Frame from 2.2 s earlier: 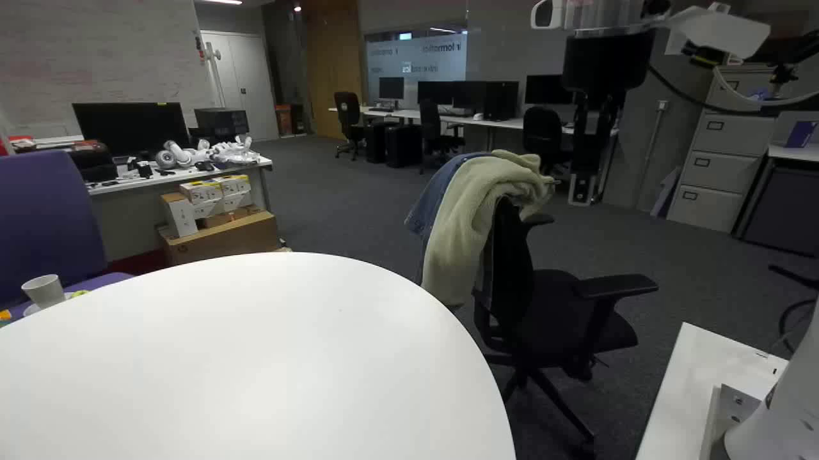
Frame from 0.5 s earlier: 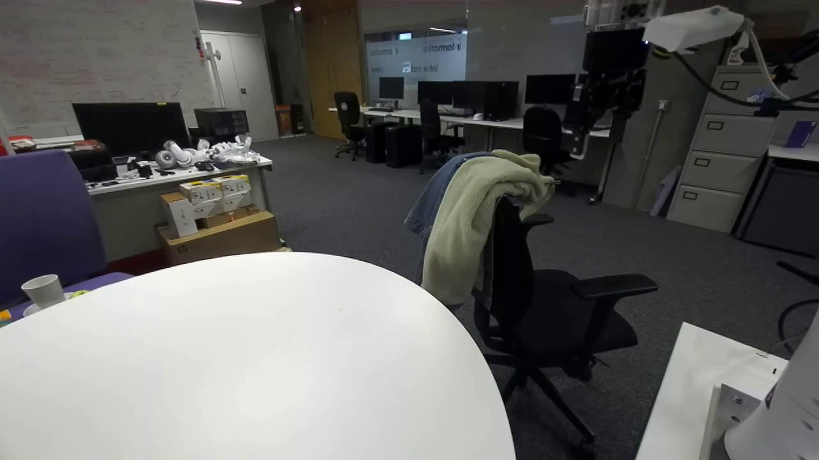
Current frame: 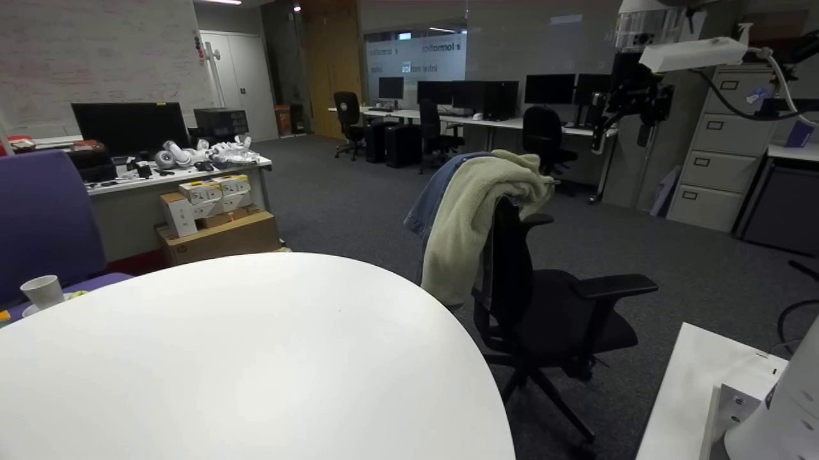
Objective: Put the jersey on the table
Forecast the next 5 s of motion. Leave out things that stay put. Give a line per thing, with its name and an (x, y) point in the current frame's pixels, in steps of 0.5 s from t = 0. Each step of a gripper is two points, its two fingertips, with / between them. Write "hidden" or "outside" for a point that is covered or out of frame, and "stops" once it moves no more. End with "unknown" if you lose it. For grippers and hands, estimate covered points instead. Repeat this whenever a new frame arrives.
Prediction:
gripper: (640, 146)/(598, 152) (639, 146)/(598, 153) (624, 135)/(581, 138) (617, 142)/(575, 140) (620, 146)/(584, 141) (623, 146)/(588, 140) (618, 148)/(585, 143) (605, 158)/(577, 155) (602, 169)/(579, 166) (599, 173)/(577, 169) (586, 173)/(565, 168)

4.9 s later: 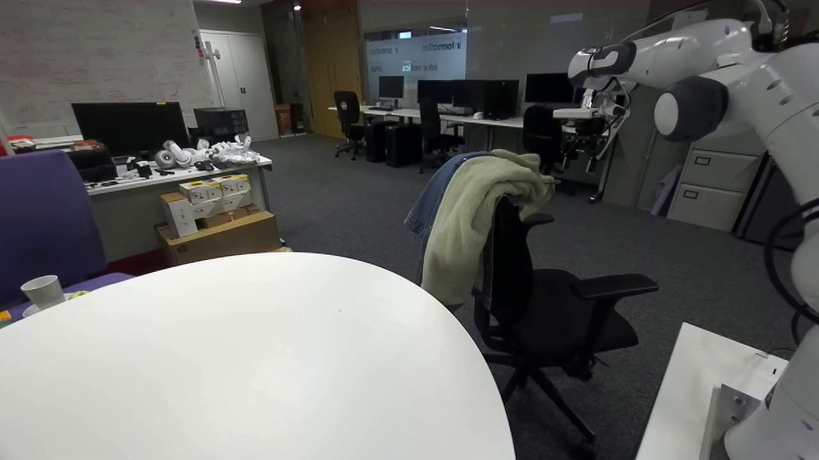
gripper: (589, 174)/(567, 169) (584, 172)/(562, 167) (584, 184)/(563, 180) (586, 189)/(564, 185) (584, 183)/(563, 178) (581, 182)/(559, 177) (582, 184)/(559, 179) (584, 184)/(561, 180) (583, 187)/(559, 182) (578, 186)/(555, 179) (575, 189)/(553, 182)

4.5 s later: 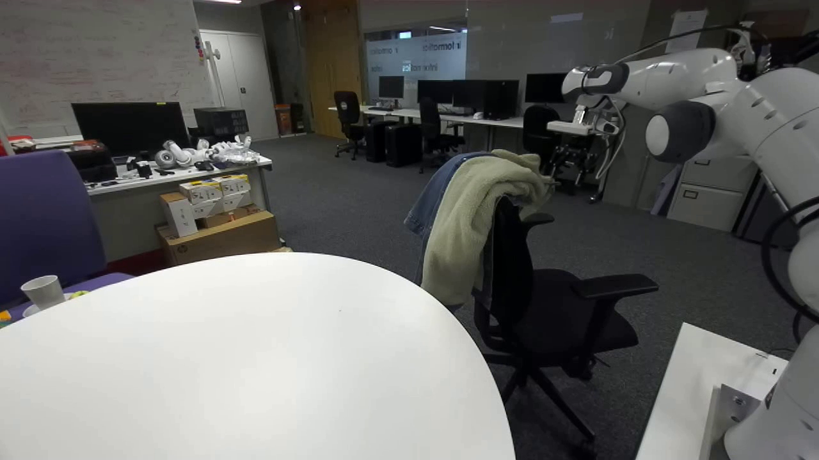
gripper: (577, 186)/(555, 179) (575, 189)/(553, 182) (576, 193)/(553, 186) (576, 194)/(554, 187) (577, 198)/(554, 192) (576, 199)/(553, 192) (568, 193)/(546, 186) (569, 195)/(547, 189) (574, 198)/(553, 191) (570, 201)/(557, 197) (563, 193)/(562, 193)

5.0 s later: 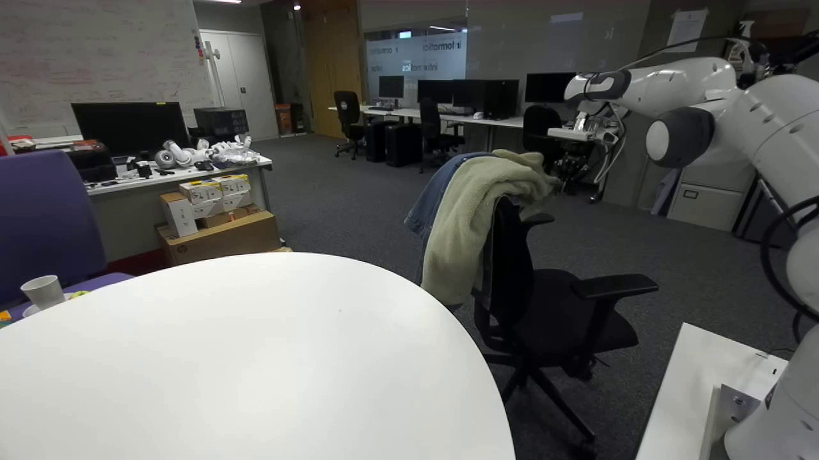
denim jacket with fleece lining: (473, 213) (477, 204) (481, 195) (482, 196) (485, 202) (492, 223) (525, 259) (566, 306) (578, 330) (564, 323) (543, 303)
gripper: (563, 193)/(562, 193) (569, 144)/(567, 144) (575, 108)/(573, 108) (573, 104)/(572, 104) (573, 99)/(571, 99) (576, 101)/(575, 101) (583, 115)/(581, 115) (587, 145)/(584, 145) (595, 141)/(592, 141) (573, 108)/(570, 107) (545, 132)/(543, 132)

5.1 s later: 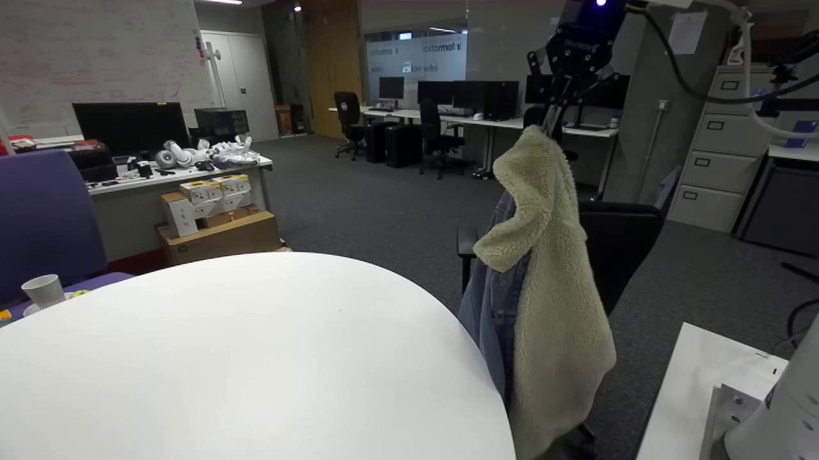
denim jacket with fleece lining: (537, 298) (532, 292) (526, 283) (514, 247) (500, 220) (474, 213) (412, 252) (386, 292) (377, 328) (365, 358) (348, 373)
gripper: (546, 132)/(543, 131) (534, 151)/(531, 150) (490, 107)/(488, 106) (462, 51)/(459, 50) outside outside (317, 26)/(314, 24) (307, 100)/(304, 99) (321, 157)/(318, 157) (268, 201)/(265, 200) (194, 266)/(189, 266)

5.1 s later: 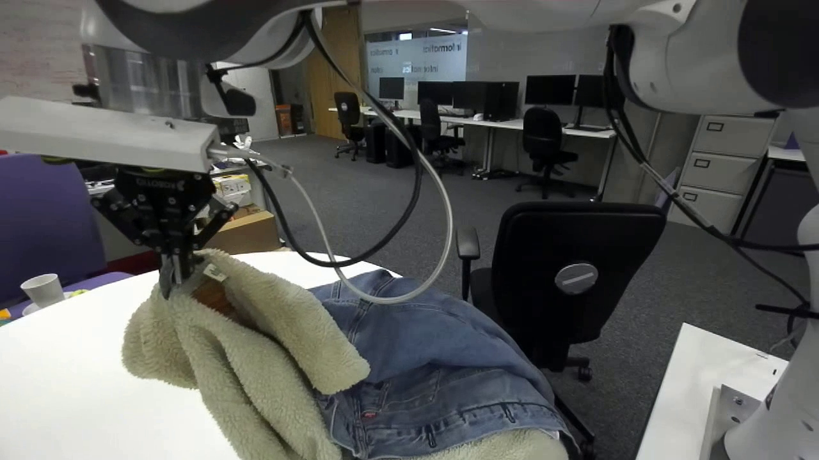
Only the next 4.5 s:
denim jacket with fleece lining: (343, 377) (339, 379) (336, 381) (336, 383) (351, 400) stops
gripper: (181, 279)/(177, 278) (168, 299)/(164, 298) (169, 300)/(165, 300) (173, 302)/(159, 301) (160, 231)/(85, 216) (240, 191)/(155, 173) (302, 182)/(232, 163) (323, 180)/(261, 146) (396, 179)/(354, 140) (499, 171)/(460, 146)

